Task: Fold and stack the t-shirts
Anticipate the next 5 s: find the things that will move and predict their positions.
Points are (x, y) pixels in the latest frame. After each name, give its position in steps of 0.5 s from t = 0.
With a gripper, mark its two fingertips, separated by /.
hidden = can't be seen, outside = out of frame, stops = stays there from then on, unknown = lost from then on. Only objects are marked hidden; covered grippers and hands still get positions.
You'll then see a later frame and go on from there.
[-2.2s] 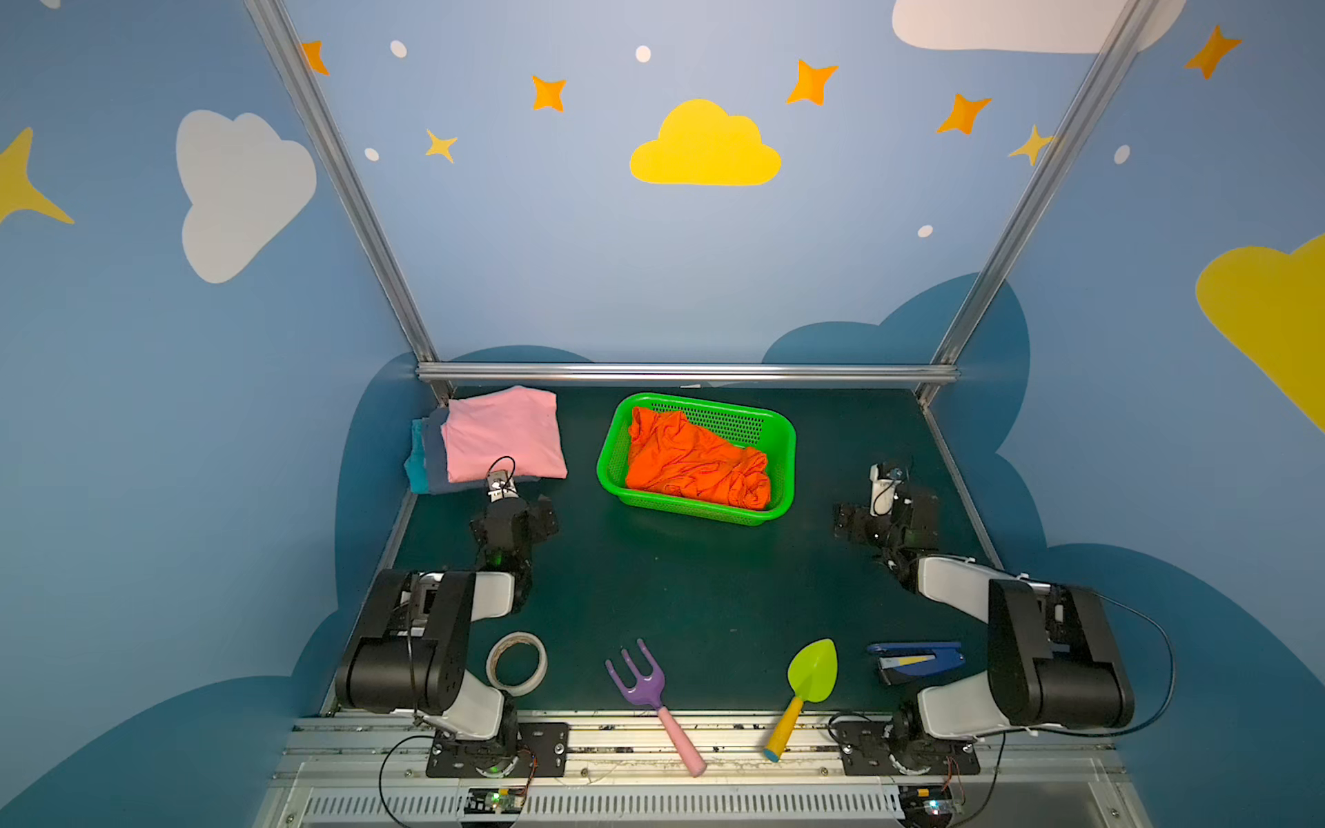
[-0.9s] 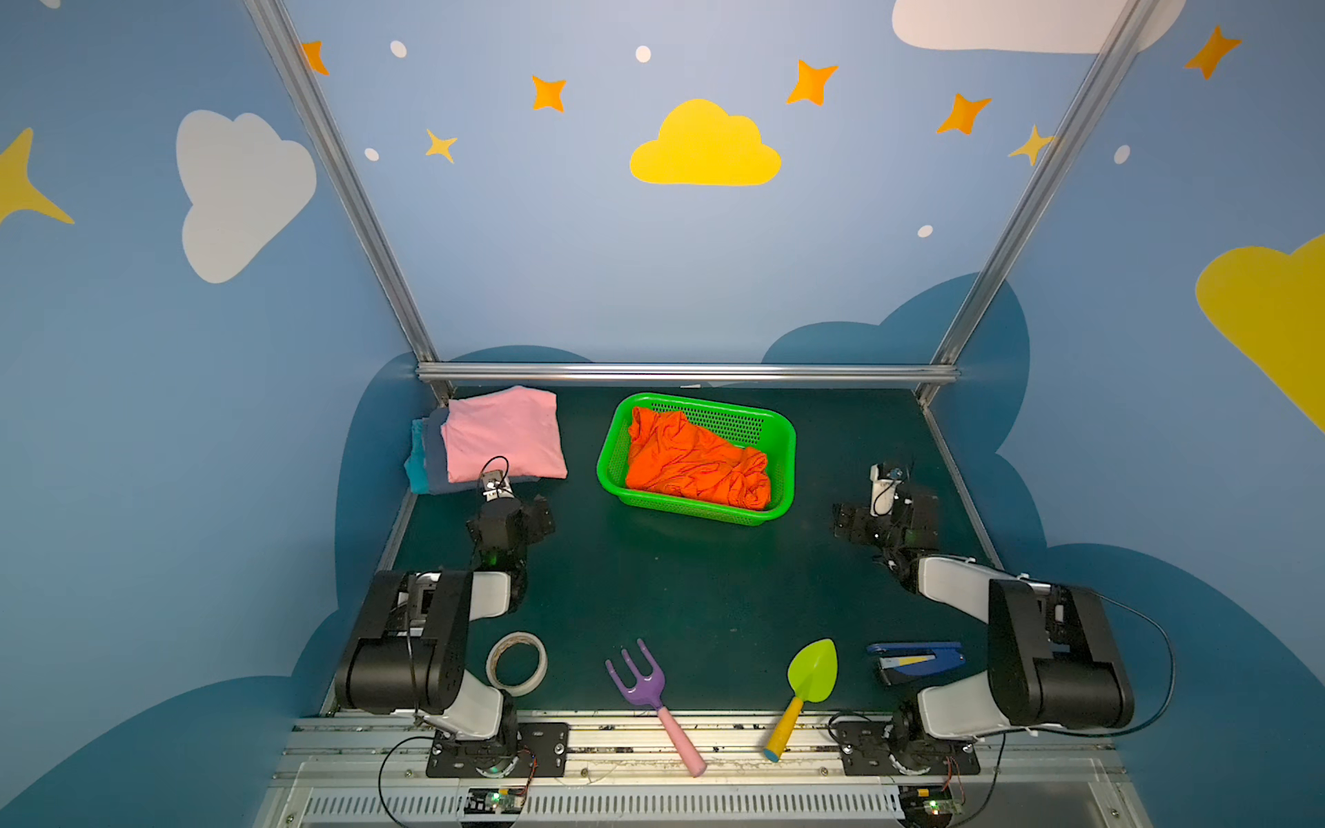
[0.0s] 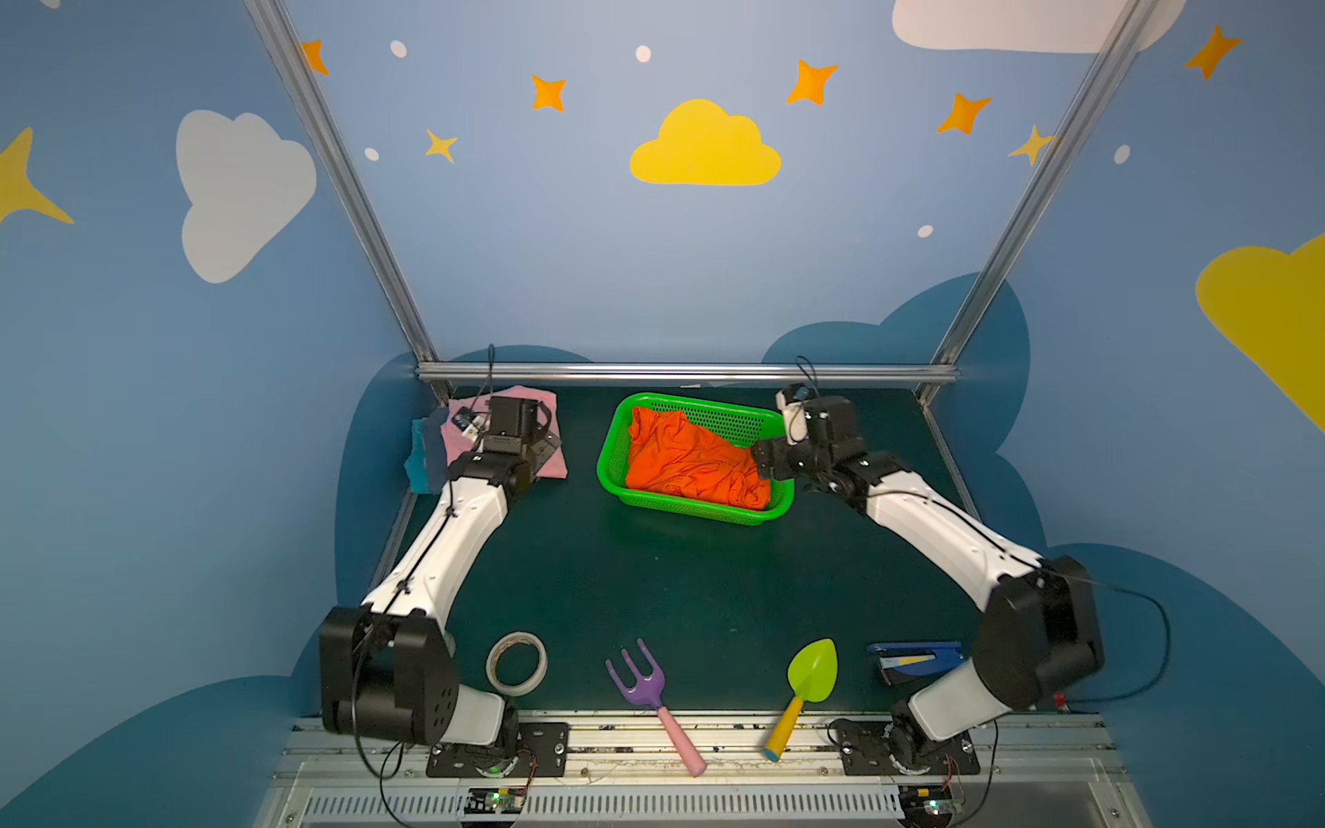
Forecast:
orange t-shirt: (694, 462) (696, 461) (725, 442) (785, 391) (714, 442) (644, 493) stops
green plastic basket: (696, 457) (699, 457) (733, 453) (827, 449) (843, 448) (859, 447) (859, 447) (889, 469) (915, 462) (915, 454) (923, 451)
left gripper: (559, 437)/(534, 472) (635, 474)/(603, 500) (685, 463)/(655, 484) (753, 429)/(742, 438) (689, 431)/(664, 456) (625, 433)/(586, 474) (644, 443)/(598, 484) (644, 443)/(598, 486) (646, 443)/(598, 486) (653, 443)/(606, 486) (657, 443)/(610, 486)
right gripper: (754, 447)/(762, 476) (694, 451)/(703, 471) (729, 439)/(735, 448) (791, 365)/(796, 377) (772, 408)/(781, 430) (754, 451)/(766, 482) (795, 474)/(803, 499) (806, 477)/(821, 497) (838, 468)/(857, 484) stops

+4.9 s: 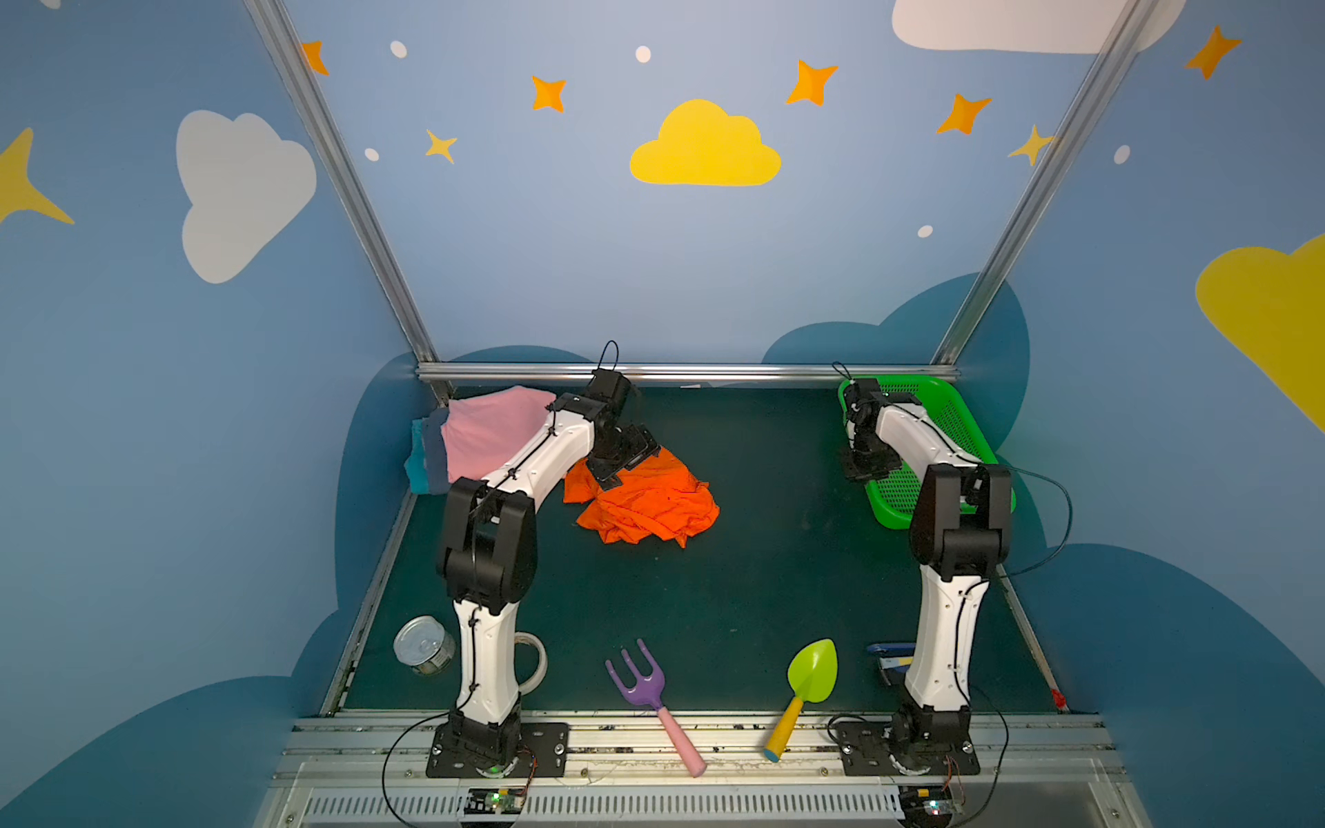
orange t-shirt: (644, 493) (644, 493) (644, 493) (644, 486) (634, 479) (618, 473) (622, 478) (630, 485) (630, 486) (630, 485) (637, 472)
left gripper: (656, 443)/(609, 486) (660, 445)/(613, 486) (668, 498)/(611, 519) (674, 464)/(649, 473) (658, 419)/(651, 424) (631, 382)/(624, 388) (629, 399)/(611, 412) (635, 429)/(600, 452) (641, 448)/(604, 473) (643, 460)/(612, 481) (629, 444)/(621, 449)
right gripper: (847, 464)/(865, 480) (843, 455)/(857, 476) (849, 440)/(849, 477) (828, 453)/(830, 492) (792, 433)/(794, 471) (741, 400)/(743, 434) (719, 416)/(725, 446) (705, 445)/(716, 471) (694, 456)/(703, 478) (689, 459)/(695, 475) (717, 433)/(721, 439)

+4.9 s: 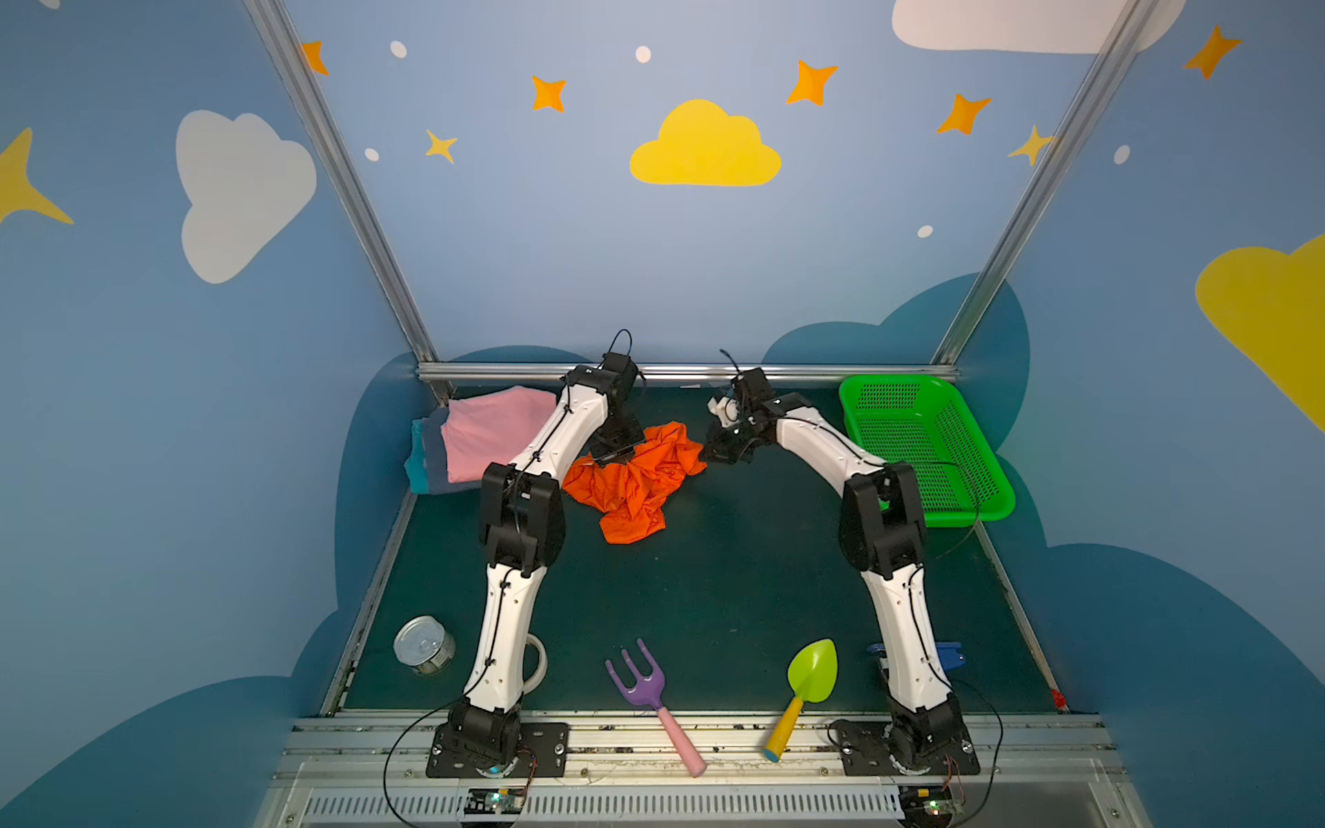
orange t-shirt: (633, 478) (650, 445) (688, 459) (726, 472) (749, 480) (752, 486) (752, 484) (752, 484) (714, 457) (694, 445) (683, 419)
left gripper: (631, 453)/(623, 457) (621, 408)/(613, 414) (649, 394)/(630, 420) (677, 381)/(646, 425) (716, 371)/(685, 428) (727, 377)/(685, 404) (749, 368)/(708, 416) (741, 381)/(733, 393) (681, 354)/(675, 360) (657, 342)/(651, 348) (613, 316)/(607, 322)
right gripper: (704, 449)/(708, 455) (768, 366)/(770, 375) (758, 368)/(761, 376) (747, 370)/(751, 378) (741, 371)/(745, 379) (745, 387)/(749, 395) (747, 381)/(752, 389) (741, 385)/(745, 393) (749, 499)/(762, 526) (744, 490)/(753, 514) (745, 432)/(752, 443)

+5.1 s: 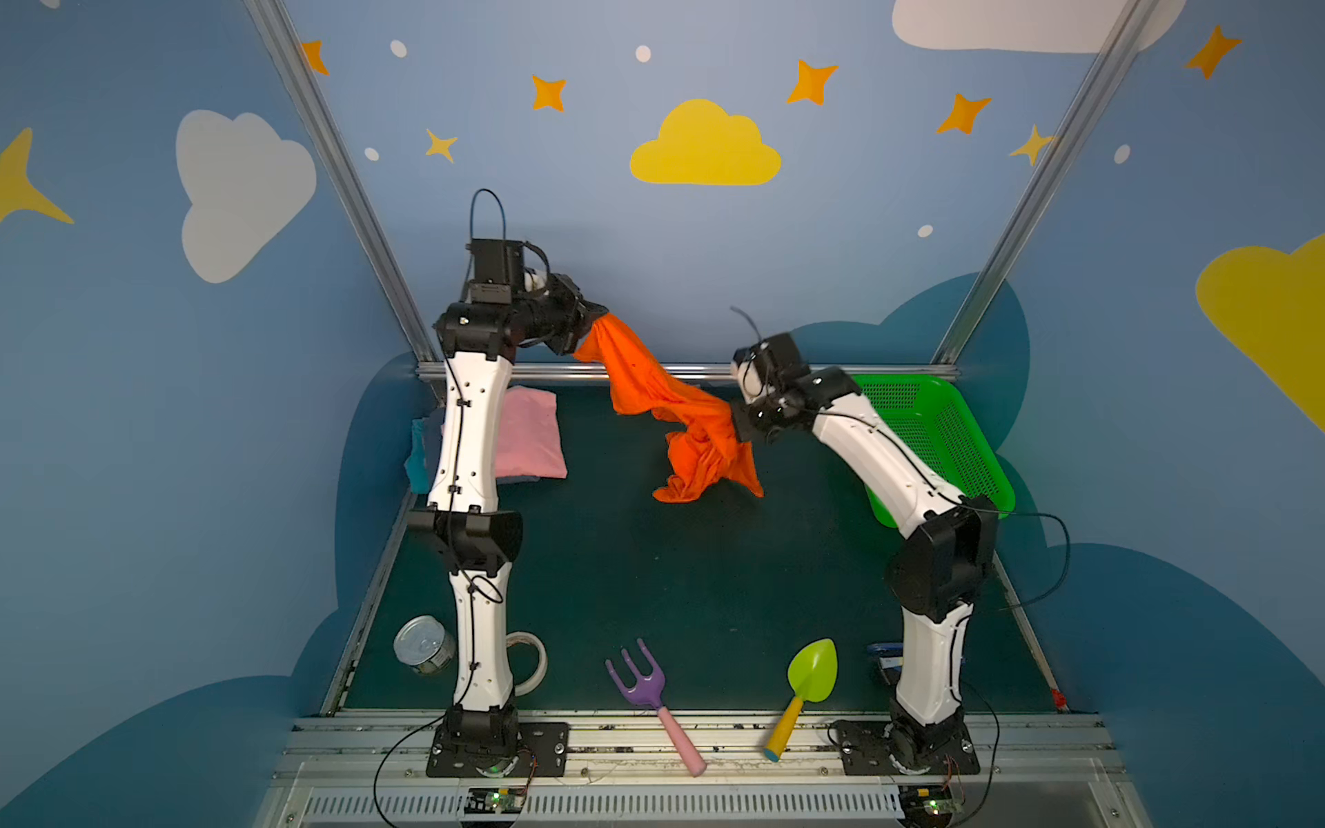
orange t-shirt: (681, 414) (665, 375) (675, 497) (673, 400) (662, 409) (653, 487) (675, 530) stops
left gripper: (604, 310)/(598, 317) (557, 277)/(551, 286) (600, 466)/(592, 474) (595, 308)/(588, 317) (546, 292)/(540, 300) (539, 292)/(533, 300) (589, 402)/(582, 412) (593, 407)/(572, 435) (617, 485)/(580, 506) (611, 490)/(577, 512) (606, 496)/(575, 518)
right gripper: (745, 420)/(752, 428) (791, 344)/(791, 354) (781, 491)/(783, 501) (761, 331)/(761, 342) (790, 319)/(788, 330) (794, 344)/(792, 355) (749, 417)/(751, 429) (748, 412)/(755, 437) (727, 469)/(737, 495) (766, 428)/(773, 443) (797, 405)/(801, 413)

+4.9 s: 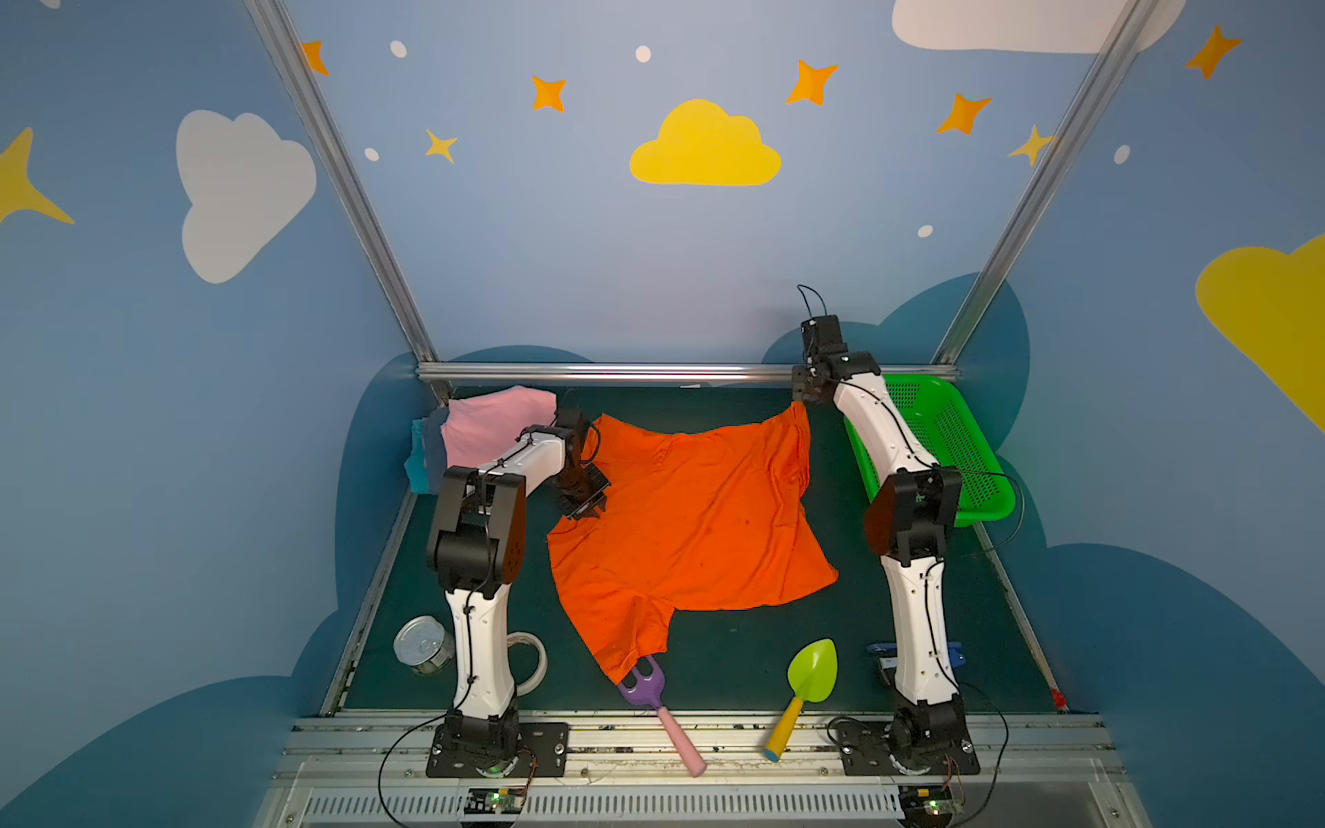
left gripper: (607, 495)/(576, 517) (604, 500)/(570, 522) (601, 505)/(565, 526) (598, 509)/(561, 530) (598, 509)/(561, 530) (598, 509)/(561, 530) (598, 509)/(561, 530) (569, 522)/(530, 544) (569, 526)/(530, 551) (571, 524)/(532, 549) (576, 503)/(538, 528)
right gripper: (797, 395)/(801, 402) (796, 443)/(801, 456) (796, 491)/(801, 511) (798, 533)/(804, 556) (811, 550)/(817, 563) (833, 561)/(839, 570) (845, 571)/(867, 596) (807, 478)/(816, 501) (772, 449)/(783, 468) (771, 444)/(783, 461) (766, 431)/(777, 449)

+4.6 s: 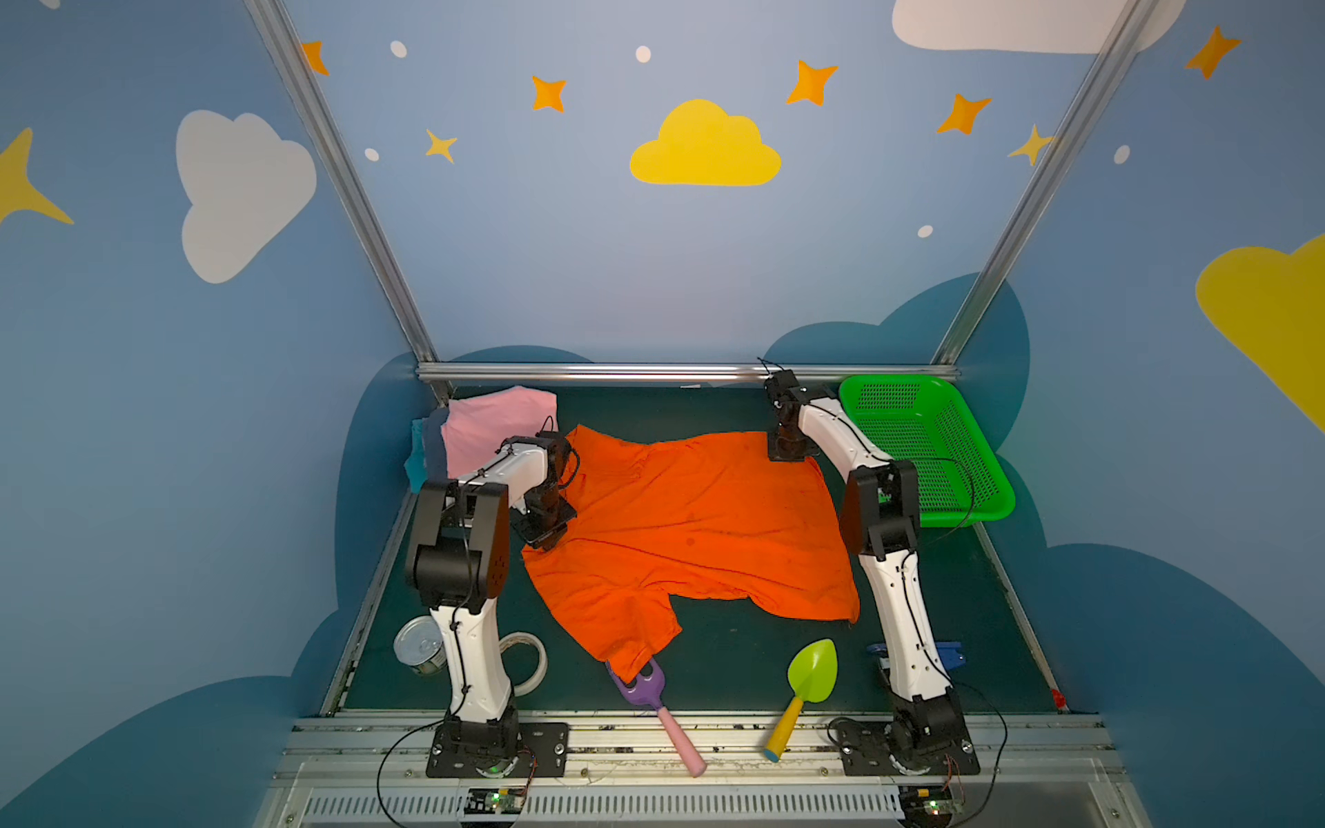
left gripper: (571, 524)/(532, 549) (577, 498)/(539, 523) (589, 479)/(552, 503) (614, 470)/(578, 493) (620, 452)/(583, 475) (619, 432)/(586, 455) (612, 393)/(587, 417) (610, 377)/(589, 402) (623, 432)/(594, 458) (624, 418)/(596, 443) (628, 408)/(603, 433)
right gripper: (770, 443)/(783, 460) (764, 428)/(776, 447) (749, 425)/(758, 447) (720, 462)/(727, 487) (732, 474)/(739, 499) (740, 473)/(749, 498) (743, 476)/(751, 502) (744, 477)/(752, 503) (741, 471)/(747, 496) (737, 485)/(744, 510) (715, 541)/(724, 568)

